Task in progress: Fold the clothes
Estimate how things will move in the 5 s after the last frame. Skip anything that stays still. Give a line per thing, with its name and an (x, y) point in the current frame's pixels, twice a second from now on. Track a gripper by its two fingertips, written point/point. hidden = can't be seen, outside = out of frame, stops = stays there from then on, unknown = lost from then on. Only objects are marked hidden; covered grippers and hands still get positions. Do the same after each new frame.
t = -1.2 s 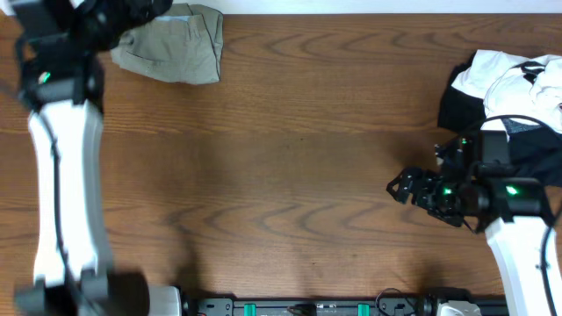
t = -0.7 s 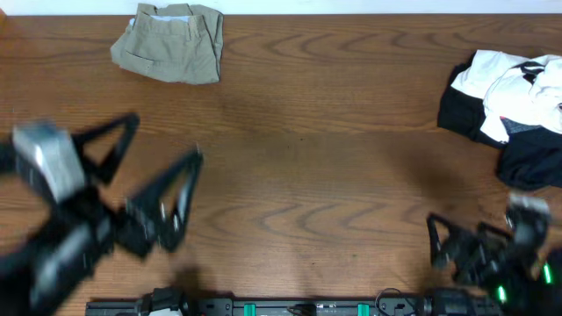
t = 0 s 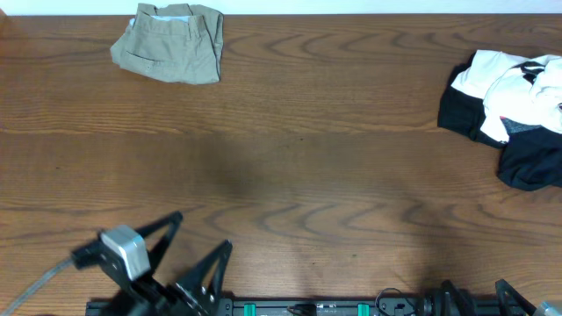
robot's left gripper: (183, 213)/(230, 241) (185, 228)/(231, 252) (183, 227)/(230, 250) (183, 227)/(230, 250) (183, 226)/(229, 250) (183, 226)/(229, 249) (183, 226)/(229, 249) (183, 226)/(229, 249) (183, 226)/(229, 249) (183, 226)/(229, 249) (180, 222)/(225, 239)
robot's right gripper: (447, 280)/(498, 281) (438, 292)/(487, 297) (433, 302)/(482, 309) (446, 290)/(497, 300) (452, 214)/(510, 219) (436, 175)/(490, 176) (419, 168)/(469, 167) (404, 178)/(453, 170) stops

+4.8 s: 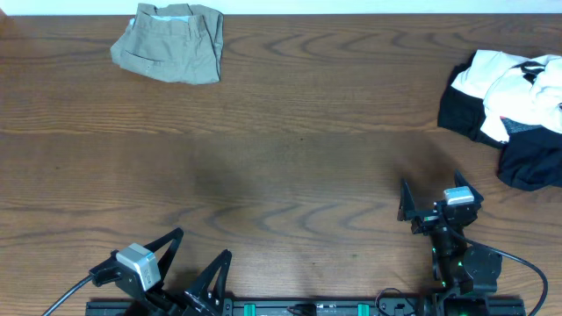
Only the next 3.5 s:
robot's left gripper: (184, 229)/(229, 251) (163, 201)/(208, 208) (157, 182)/(197, 178) (151, 184)/(186, 172) (147, 184)/(186, 173) stops

